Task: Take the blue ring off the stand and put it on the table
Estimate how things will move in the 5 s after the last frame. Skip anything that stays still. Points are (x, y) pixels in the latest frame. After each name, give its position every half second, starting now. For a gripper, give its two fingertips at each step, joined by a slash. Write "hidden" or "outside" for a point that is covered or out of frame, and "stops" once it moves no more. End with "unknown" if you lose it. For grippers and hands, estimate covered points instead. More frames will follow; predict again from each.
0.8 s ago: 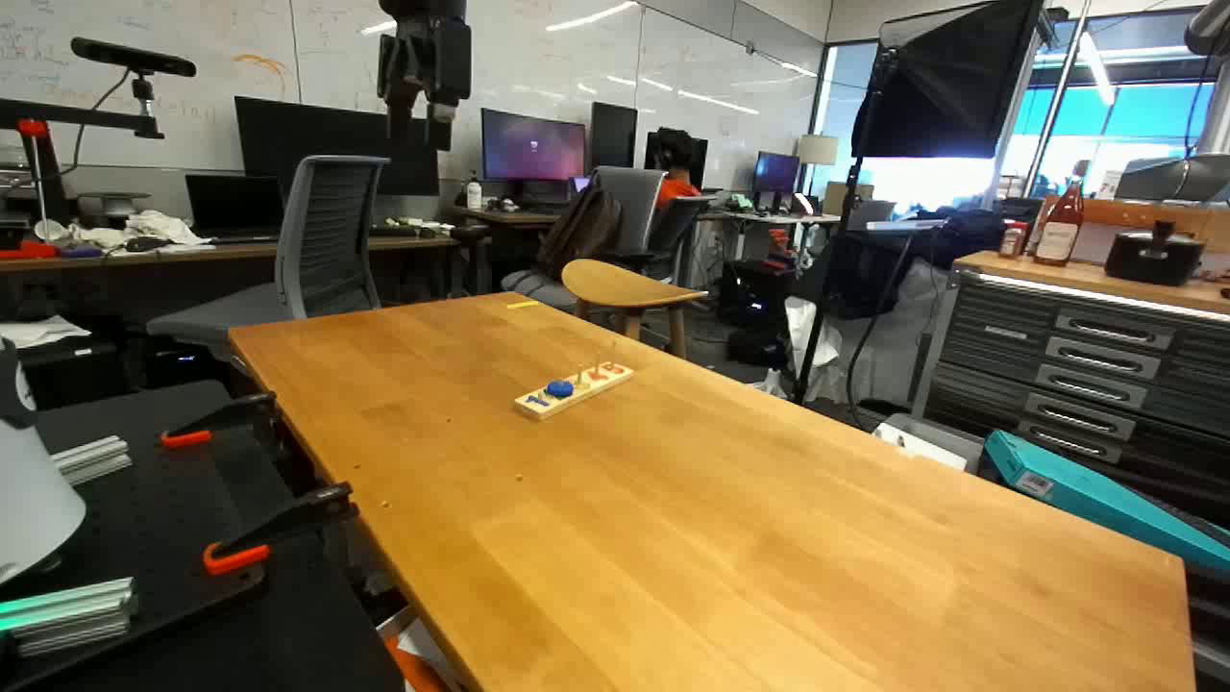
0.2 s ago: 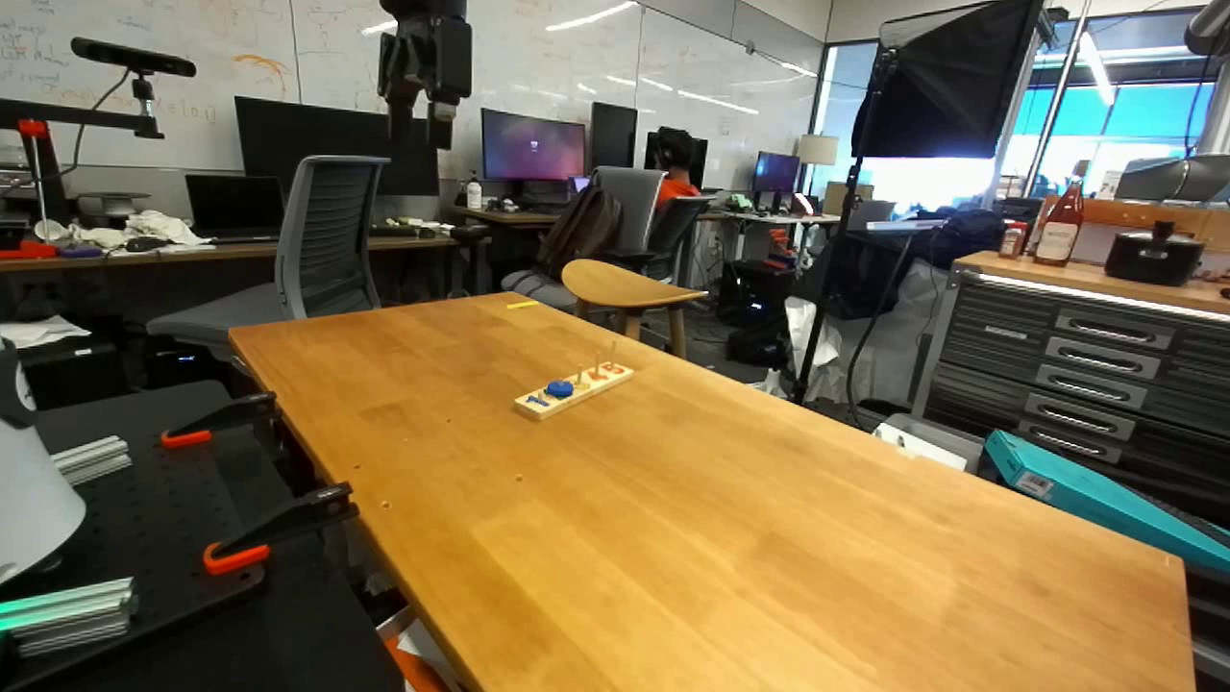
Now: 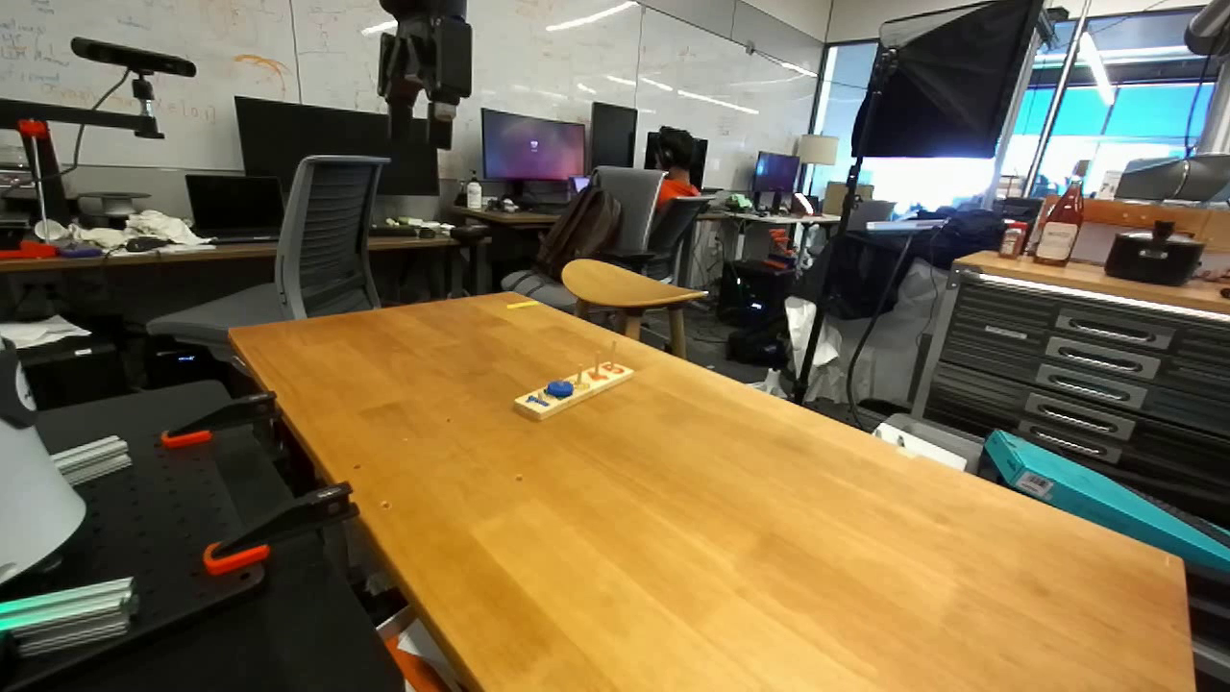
gripper: (440, 149)/(403, 147) (448, 164)/(410, 161) (517, 259)/(481, 248) (573, 335)/(537, 320) (590, 378)/(551, 363) (578, 376)/(540, 362) (576, 381)/(537, 366) (572, 388)/(537, 374) (562, 395)/(544, 386) (565, 394)/(544, 383) (571, 389)/(536, 371)

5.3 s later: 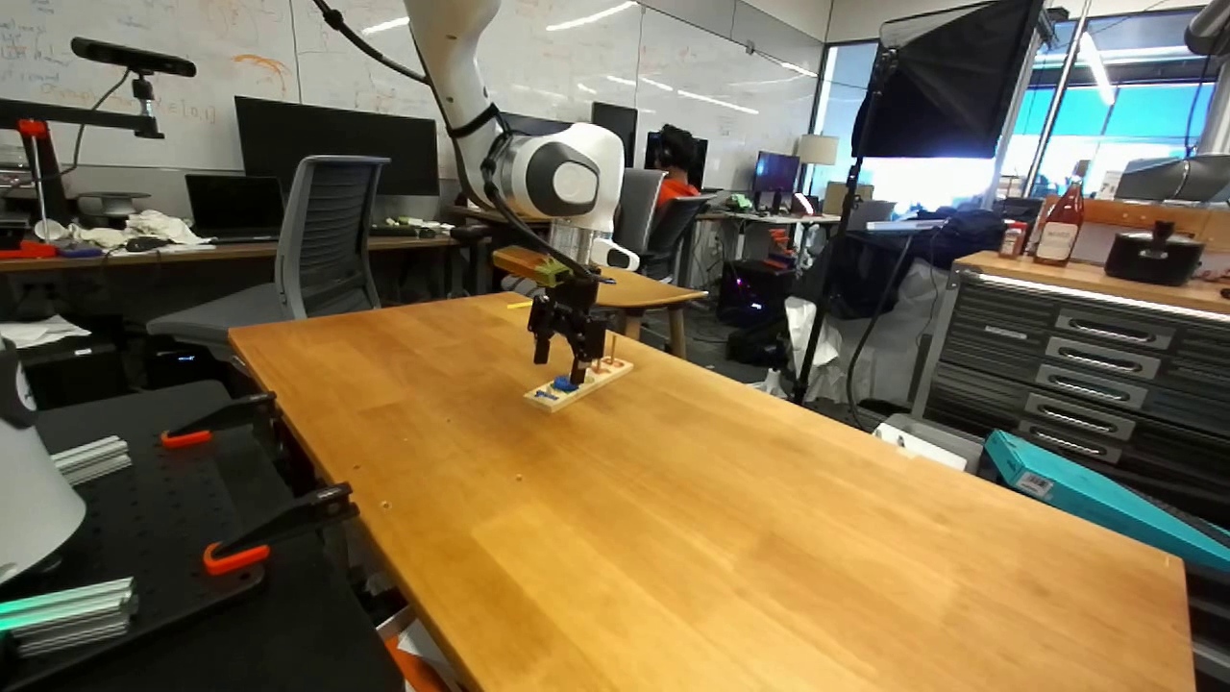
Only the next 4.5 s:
blue ring: (565, 384) (565, 384) (565, 383) (564, 382) (558, 377) (574, 355) (601, 354) (623, 391) (625, 416) (623, 417)
gripper: (576, 383)/(542, 365) (575, 391)/(550, 377) (577, 386)/(548, 370) (572, 383)/(542, 365) (567, 383)/(552, 373) (573, 362)/(557, 352) (614, 358)/(598, 349) (628, 398)/(610, 387) (638, 370)/(601, 351) (626, 233)/(580, 226)

